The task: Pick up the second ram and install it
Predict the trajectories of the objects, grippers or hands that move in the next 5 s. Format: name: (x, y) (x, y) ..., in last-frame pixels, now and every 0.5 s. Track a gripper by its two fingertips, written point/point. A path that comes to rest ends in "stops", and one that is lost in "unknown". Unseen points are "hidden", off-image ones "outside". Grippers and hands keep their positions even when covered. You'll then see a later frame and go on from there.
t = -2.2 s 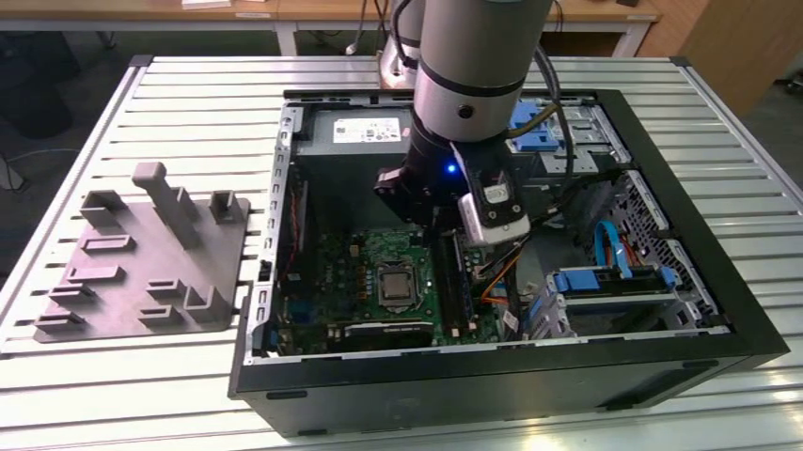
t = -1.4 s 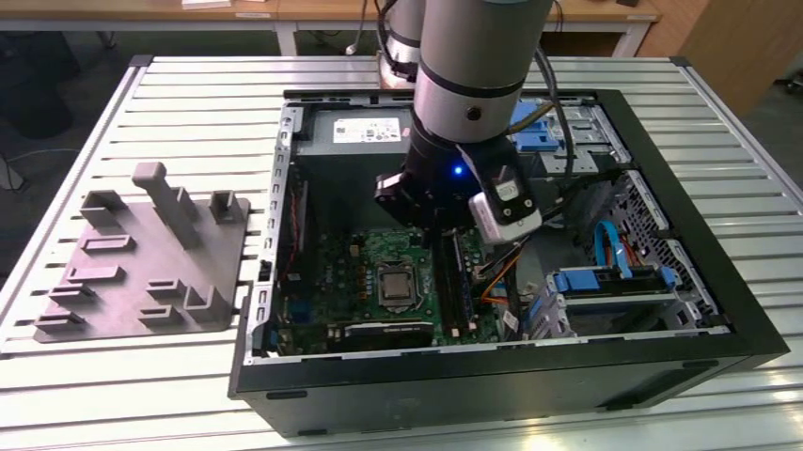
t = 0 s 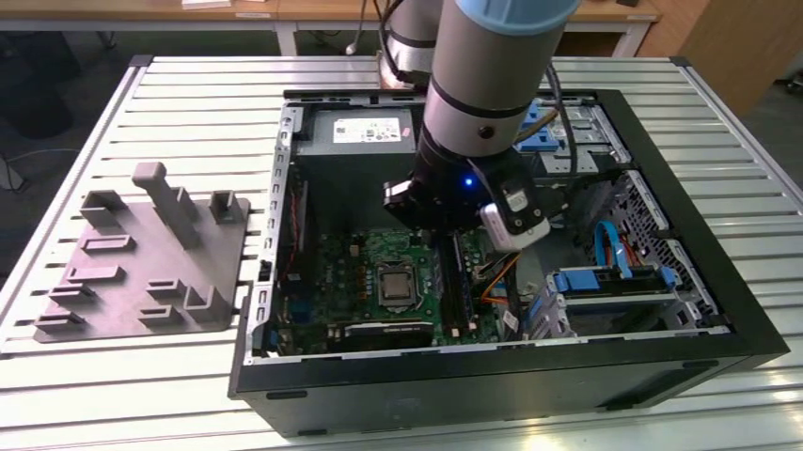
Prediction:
black RAM stick: (437, 249) (439, 254) (441, 258) (442, 261) (442, 265) (443, 269) (443, 271) (444, 273) (445, 275) stops
gripper: (441, 242)/(437, 242) (444, 247)/(441, 247) (444, 250)/(441, 250) (444, 252)/(441, 252) (445, 255)/(441, 255) (445, 258)/(442, 258) (446, 260)/(443, 260) (447, 262)/(444, 262) (449, 263)/(445, 263) (452, 265)/(449, 265) (454, 267)/(451, 267)

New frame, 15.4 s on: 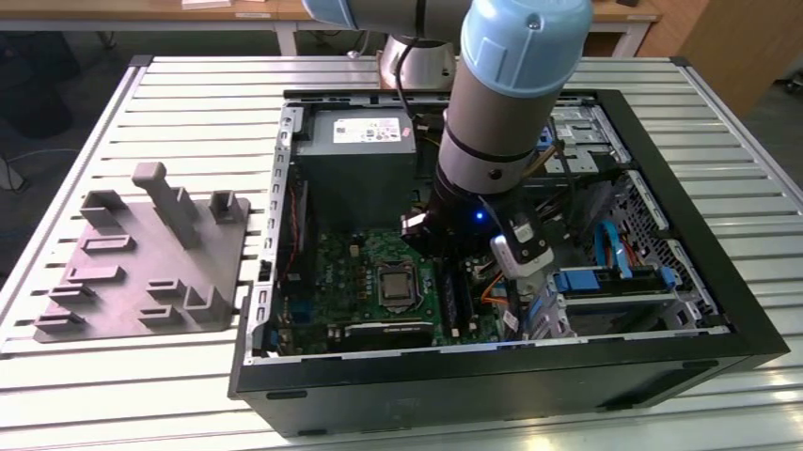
gripper: (452, 267)/(449, 267) (452, 267)/(449, 267) (453, 267)/(450, 267) (453, 267)/(450, 267) (453, 268)/(450, 268) (452, 269)/(449, 269) (453, 269)/(449, 269) (458, 269)/(444, 270) (459, 263)/(445, 263) (460, 254)/(448, 254) (456, 246)/(455, 246)

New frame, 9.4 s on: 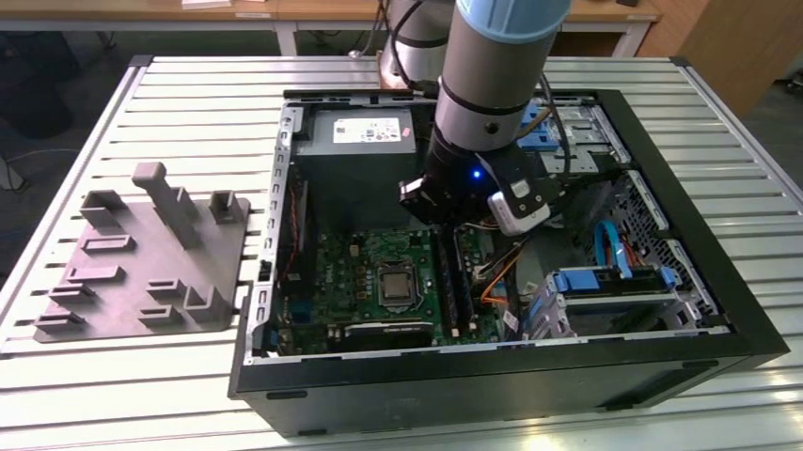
gripper: (448, 236)/(448, 236) (450, 246)/(450, 246) (452, 259)/(452, 259) (454, 273)/(454, 273) (457, 287)/(457, 287) (459, 298)/(459, 298) (459, 303)/(459, 303) stops

